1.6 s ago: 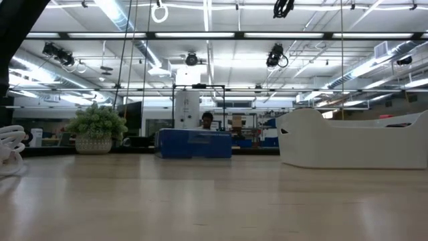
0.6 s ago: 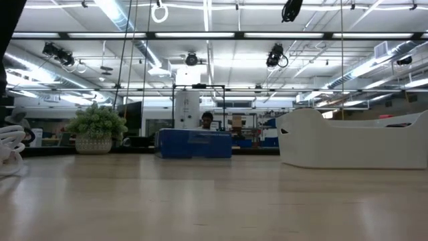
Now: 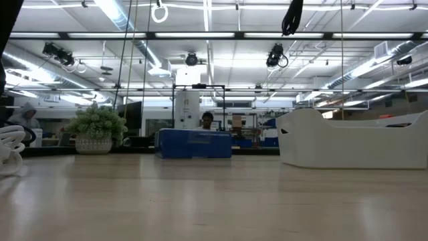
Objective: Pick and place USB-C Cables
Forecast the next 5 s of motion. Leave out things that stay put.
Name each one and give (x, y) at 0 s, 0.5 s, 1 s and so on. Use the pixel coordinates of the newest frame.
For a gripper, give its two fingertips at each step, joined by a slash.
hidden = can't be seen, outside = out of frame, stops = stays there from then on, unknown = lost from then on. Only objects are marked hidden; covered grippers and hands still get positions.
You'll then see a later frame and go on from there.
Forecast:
black coiled cable with red tie: (294, 9) (309, 27) (324, 45) (337, 63) (338, 86) (339, 108) (340, 128) (340, 138) stops
robot's left gripper: outside (213, 9)/(211, 5) outside outside outside outside outside outside outside outside (70, 14)/(83, 5)
robot's right gripper: outside outside (309, 18)/(309, 21) (326, 74)/(325, 76) (327, 104)/(325, 105) (330, 132)/(329, 133) (328, 139)/(327, 140) (310, 71)/(308, 75) outside outside outside

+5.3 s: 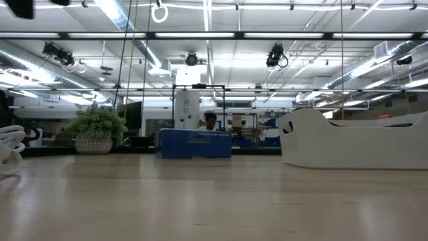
white coiled cable: (8, 150) (8, 150) (8, 150) (9, 150) (12, 151) (23, 144) (80, 28) hidden hidden hidden hidden
robot's left gripper: (20, 36)/(53, 30) outside outside outside outside/(4, 159) outside (114, 69)/(123, 65) outside outside outside outside

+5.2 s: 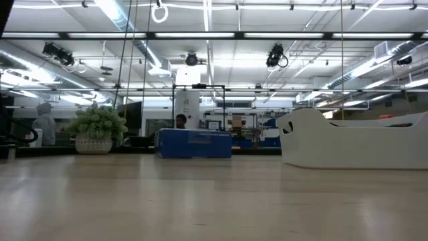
white coiled cable: hidden hidden hidden (319, 2) (323, 28) (329, 61) (334, 94) (346, 114) (374, 114) (380, 119) (381, 120)
robot's left gripper: outside outside outside outside outside (181, 6)/(177, 3) (173, 26)/(169, 23) (151, 42)/(147, 36) (144, 27)/(138, 18) (144, 28)/(138, 19) (140, 27)/(133, 19)
robot's right gripper: outside outside outside outside (315, 7)/(313, 11) (344, 65)/(341, 67) (354, 106)/(351, 107) (369, 124)/(365, 125) (394, 121)/(390, 124) (388, 137)/(383, 139) (379, 105)/(369, 110)

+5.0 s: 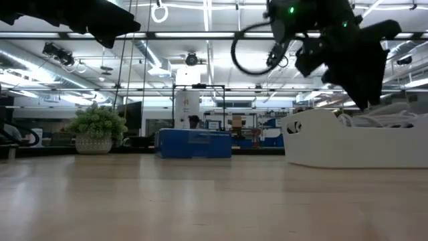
white coiled cable: (381, 120) (382, 120) (382, 121) (382, 124) (383, 123) (381, 109) (373, 112) (373, 120) (375, 125) stops
white plastic basket: (360, 141) (360, 141) (360, 141) (360, 141) (360, 141) (358, 141) (352, 140) stops
robot's left gripper: (140, 27)/(133, 19) (130, 35)/(124, 27) (118, 46)/(110, 38) (117, 48)/(109, 40) (117, 50)/(109, 42) (118, 51)/(110, 43) (118, 53)/(110, 45) (117, 60)/(109, 52) (117, 60)/(109, 52) (117, 60)/(109, 52) (118, 50)/(110, 42)
robot's right gripper: (379, 105)/(369, 110) (336, 58)/(331, 66) (359, 80)/(354, 90) (390, 115)/(379, 119) (394, 128)/(389, 129) (393, 103)/(393, 103) (374, 101)/(374, 102) (372, 115)/(369, 122) (385, 116)/(382, 121) (332, 72)/(328, 79) (317, 17)/(313, 29)

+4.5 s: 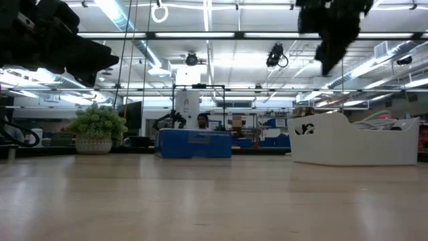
robot's left gripper: (117, 60)/(109, 52) (118, 50)/(110, 42) (118, 41)/(111, 31) stops
robot's right gripper: (332, 72)/(328, 79) (317, 17)/(313, 29) (321, 36)/(315, 46) (324, 53)/(320, 59) (330, 60)/(326, 67) (330, 43)/(327, 50) stops

